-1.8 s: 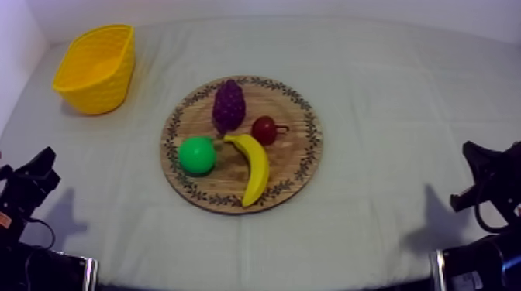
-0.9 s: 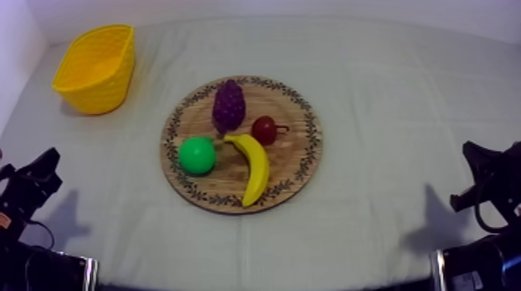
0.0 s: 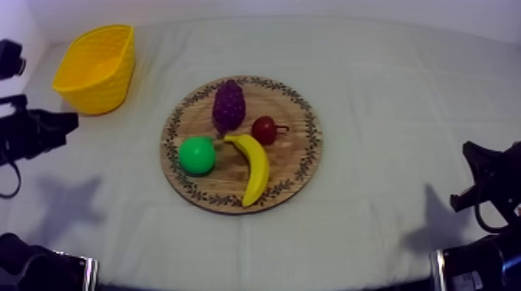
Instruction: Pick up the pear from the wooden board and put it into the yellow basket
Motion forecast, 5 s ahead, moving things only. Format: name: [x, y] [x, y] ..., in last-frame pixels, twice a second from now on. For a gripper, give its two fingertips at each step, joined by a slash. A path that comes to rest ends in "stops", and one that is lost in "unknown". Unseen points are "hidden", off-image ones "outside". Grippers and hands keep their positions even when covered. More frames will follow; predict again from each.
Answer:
green pear: [197, 155] [197, 155] [197, 155] [197, 155] [197, 155] [197, 155] [197, 155] [194, 154] [194, 145] [194, 127] [177, 92]
robot's left gripper: [76, 126]/[77, 126] [115, 112]/[115, 112] [181, 101]/[182, 101] [167, 113]/[193, 115] [148, 123]/[206, 131] [146, 139]/[201, 145] [163, 151]/[214, 158] [168, 158]/[215, 165] [180, 158]/[214, 165] [178, 139]/[215, 146] [165, 85]/[207, 87]

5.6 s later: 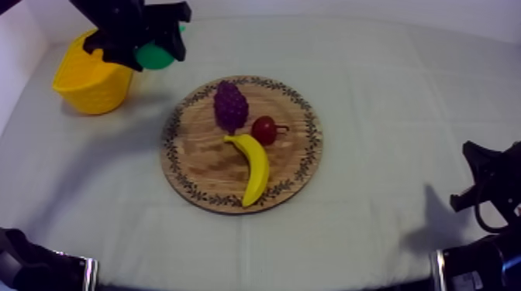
green pear: [156, 50] [109, 35] [75, 26] [74, 29] [83, 40] [93, 55] [103, 69] [102, 74] [102, 76] [107, 68] [108, 66]
robot's left gripper: [139, 71]/[179, 70] [96, 57]/[130, 51] [61, 46]/[91, 35] [59, 43]/[87, 32] [75, 65]/[101, 56] [78, 79]/[111, 69] [74, 79]/[111, 66] [64, 69]/[104, 56] [42, 64]/[75, 51] [24, 85]/[51, 76] [18, 102]/[22, 99]

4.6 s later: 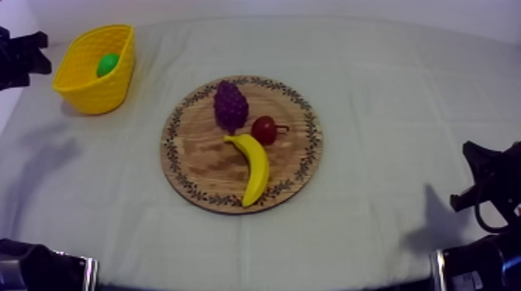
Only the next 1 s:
robot's left gripper: [26, 85]/[50, 77] [16, 107]/[18, 106] [23, 135]/[23, 135]

